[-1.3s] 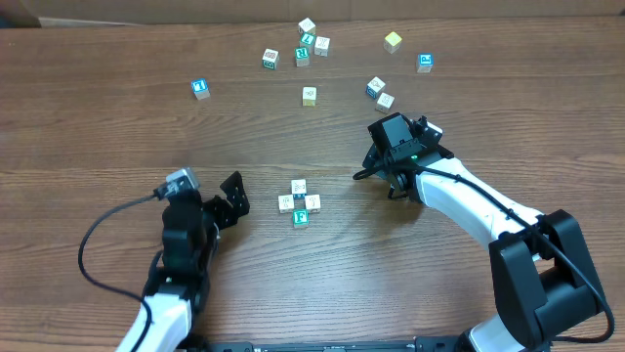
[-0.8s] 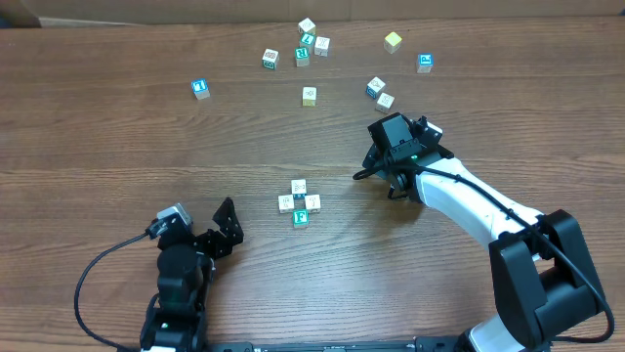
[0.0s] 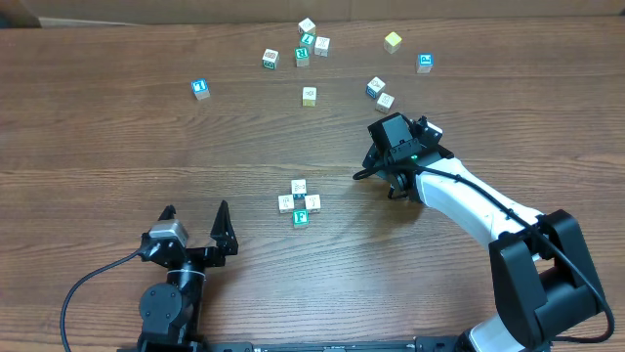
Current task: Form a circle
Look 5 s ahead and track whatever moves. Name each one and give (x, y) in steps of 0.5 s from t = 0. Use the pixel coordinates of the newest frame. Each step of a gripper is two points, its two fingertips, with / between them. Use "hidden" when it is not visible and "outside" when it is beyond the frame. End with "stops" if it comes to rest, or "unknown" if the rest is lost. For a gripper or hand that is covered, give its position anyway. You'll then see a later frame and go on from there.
robot's right gripper: (381, 157)/(420, 178) (381, 157)/(420, 178) (381, 157)/(420, 178) (381, 157)/(420, 178) (381, 157)/(420, 178) (382, 158)/(421, 179) (422, 135)/(463, 162) (452, 164)/(495, 180) (447, 185)/(488, 196) (447, 195)/(490, 204) (447, 196)/(492, 200)

